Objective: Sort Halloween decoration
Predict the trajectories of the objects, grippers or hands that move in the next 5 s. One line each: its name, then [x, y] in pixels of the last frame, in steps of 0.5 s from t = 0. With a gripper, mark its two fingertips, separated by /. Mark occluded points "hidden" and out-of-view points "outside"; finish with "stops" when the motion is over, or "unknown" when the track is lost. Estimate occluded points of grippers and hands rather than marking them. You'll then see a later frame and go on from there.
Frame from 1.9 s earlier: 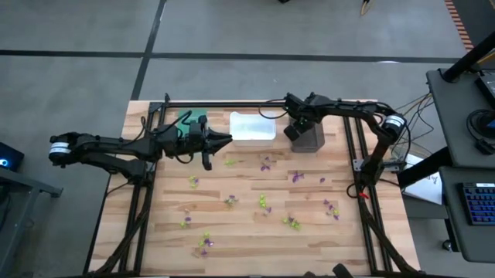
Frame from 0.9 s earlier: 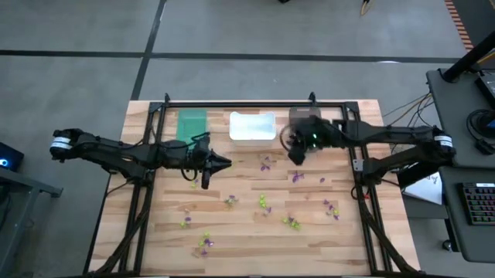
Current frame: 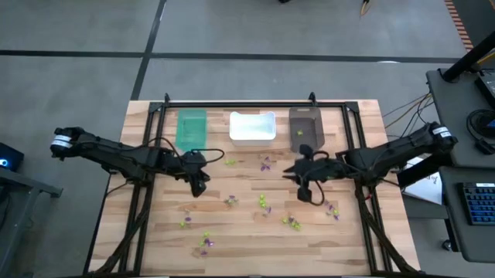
robot's left gripper: [209, 178]/[209, 179] [197, 185]/[197, 186] [199, 185]/[201, 186] [195, 181]/[196, 182] [195, 177]/[199, 181] [195, 177]/[199, 182] [195, 178]/[198, 181] [197, 180]/[197, 180] [202, 178]/[202, 178] [209, 156]/[209, 156] [192, 121]/[192, 121]

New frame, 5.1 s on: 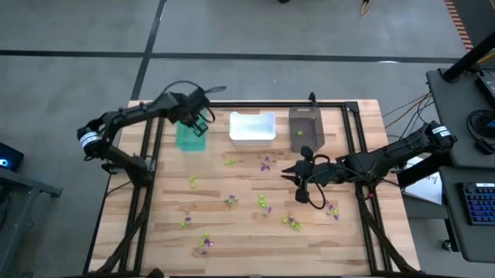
robot's left gripper: [191, 119]/[191, 119] [189, 119]/[189, 119] [188, 120]/[188, 120] [193, 124]/[193, 124] [197, 127]/[197, 127] [198, 126]/[198, 126] [196, 125]/[197, 127] [195, 118]/[196, 120] [217, 140]/[218, 142] [227, 161]/[227, 163] [230, 164]/[231, 166]
robot's right gripper: [281, 176]/[282, 173] [281, 176]/[282, 173] [281, 176]/[282, 173] [281, 176]/[282, 173] [281, 176]/[282, 173] [281, 176]/[282, 173] [281, 176]/[282, 173] [280, 176]/[281, 173] [279, 177]/[280, 174] [282, 184]/[282, 181] [288, 195]/[288, 192]

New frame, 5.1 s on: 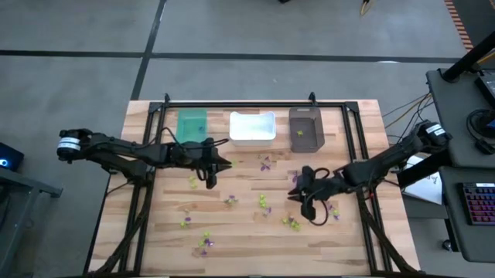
robot's left gripper: [231, 165]/[231, 167] [235, 171]/[235, 174] [243, 181]/[243, 184] [256, 190]/[256, 191] [258, 194]/[258, 196] stops
robot's right gripper: [288, 199]/[288, 196] [284, 204]/[284, 201] [273, 199]/[273, 196] [272, 199]/[273, 196] [271, 200]/[272, 198] [270, 196]/[272, 194] [269, 198]/[270, 196] [267, 199]/[268, 197] [266, 198]/[267, 196] [265, 195]/[268, 192] [264, 196]/[268, 192]

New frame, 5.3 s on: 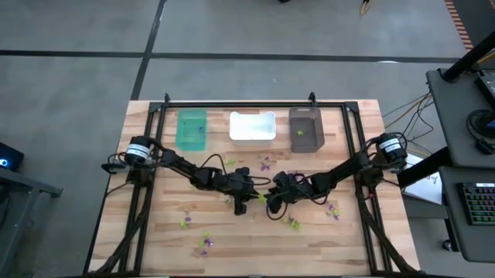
robot's left gripper: [258, 196]/[258, 197] [257, 194]/[257, 196] [258, 194]/[258, 195] [260, 194]/[259, 196] [259, 194]/[259, 196] [260, 194]/[260, 196] [258, 189]/[258, 191] [246, 178]/[246, 180] [232, 162]/[232, 165] stops
robot's right gripper: [264, 195]/[268, 191] [264, 195]/[268, 190] [263, 194]/[267, 190] [262, 195]/[266, 191] [263, 193]/[265, 191] [264, 191]/[264, 191] [263, 189]/[263, 189] [262, 186]/[262, 186] [257, 170]/[257, 170] [272, 141]/[272, 141] [310, 121]/[310, 121]

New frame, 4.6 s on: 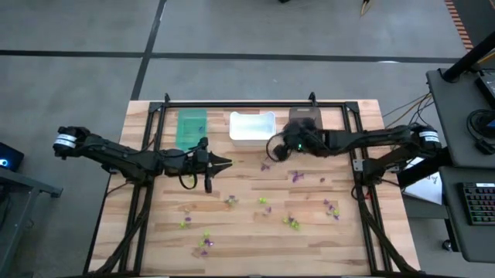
robot's right gripper: [282, 132]/[282, 132] [312, 121]/[312, 121] [312, 121]/[313, 121] [308, 121]/[312, 119] [288, 140]/[291, 137] [291, 172]/[292, 169] [309, 178]/[312, 175] [324, 180]/[327, 177] [321, 181]/[324, 178] stops

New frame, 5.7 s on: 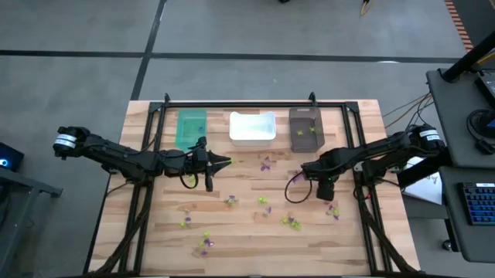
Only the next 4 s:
small purple decoration: hidden hidden hidden hidden hidden [244, 158] [227, 146] [209, 133] [200, 131]
robot's left gripper: [231, 160]/[231, 162] [231, 160]/[231, 162] [231, 160]/[231, 162] [231, 160]/[231, 162] [231, 158]/[232, 160] [231, 151]/[231, 153] [225, 146]/[225, 148] [217, 144]/[217, 146] [216, 144]/[216, 146]
robot's right gripper: [324, 184]/[325, 178] [324, 182]/[325, 176] [323, 182]/[324, 178] [323, 181]/[323, 181] [309, 179]/[309, 179] [258, 164]/[258, 164] [226, 144]/[226, 144] [208, 130]/[208, 130] [200, 130]/[200, 130]

